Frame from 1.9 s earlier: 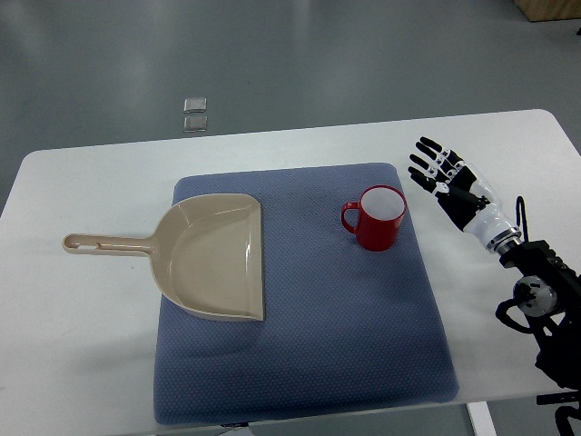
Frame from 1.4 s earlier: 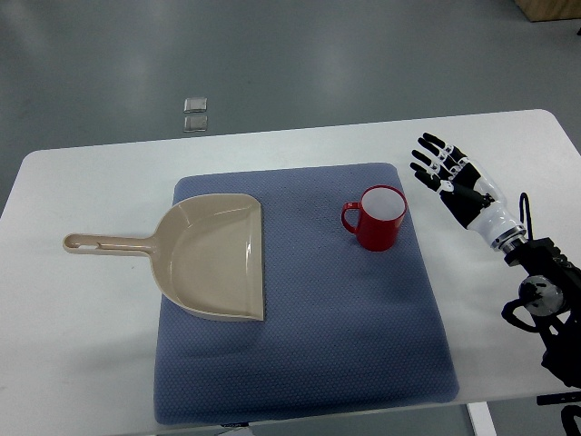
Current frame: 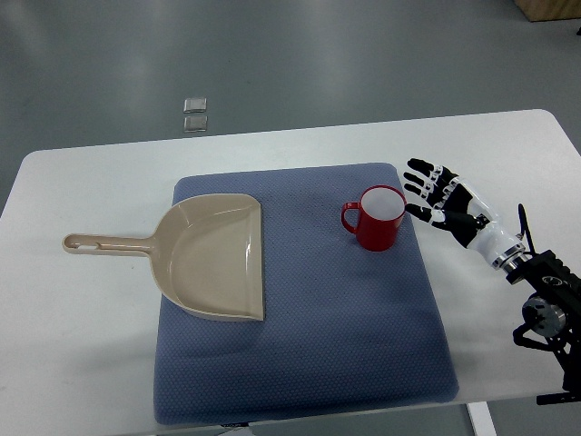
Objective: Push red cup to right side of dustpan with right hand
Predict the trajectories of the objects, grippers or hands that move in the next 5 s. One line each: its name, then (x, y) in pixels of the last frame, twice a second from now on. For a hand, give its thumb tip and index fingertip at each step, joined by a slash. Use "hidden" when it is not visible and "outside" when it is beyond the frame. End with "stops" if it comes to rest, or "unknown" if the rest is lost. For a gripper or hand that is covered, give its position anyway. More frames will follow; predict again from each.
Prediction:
red cup: (377, 218) (377, 218) (377, 218) (376, 218) (374, 219) (373, 220) (365, 222) (353, 226) (332, 233) (313, 243) (307, 248)
black and white robot hand: (407, 208)/(409, 163) (393, 223)/(394, 175) (385, 227)/(387, 177) (376, 230)/(378, 179) (369, 233)/(370, 182) (362, 236)/(362, 185) (350, 234)/(351, 186) (339, 236)/(338, 191) (319, 241)/(316, 195) (300, 255)/(295, 209) (293, 263)/(288, 215)

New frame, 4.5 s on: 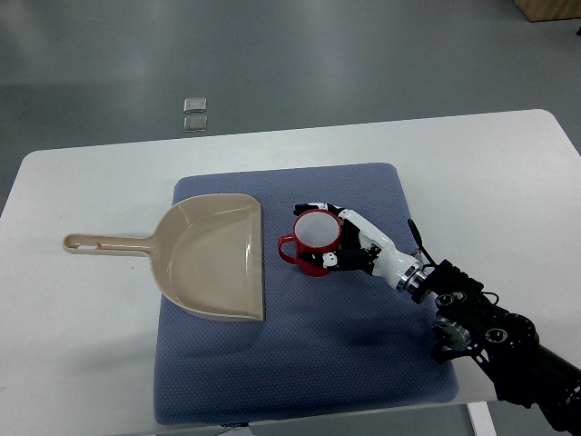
red cup: (313, 243) (307, 248) (299, 252) (292, 258) (287, 261) (281, 264) (277, 267) stops
black and white robot hand: (300, 255)/(295, 209) (293, 263)/(288, 215) (285, 268)/(279, 220) (280, 275)/(272, 228) (275, 280)/(266, 233) (270, 284)/(259, 236) (266, 287)/(255, 238) (263, 290)/(251, 240) (261, 293)/(249, 241) stops

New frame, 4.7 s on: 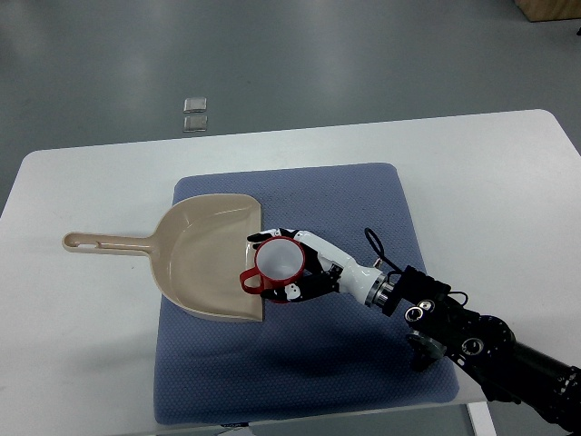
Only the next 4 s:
black and white robot hand: (261, 293)/(247, 238) (260, 297)/(245, 242) (265, 295)/(250, 240) (269, 293)/(255, 239) (278, 292)/(262, 238) (289, 291)/(272, 236) (299, 285)/(283, 232) (327, 249)/(315, 198) (360, 200)/(361, 153)

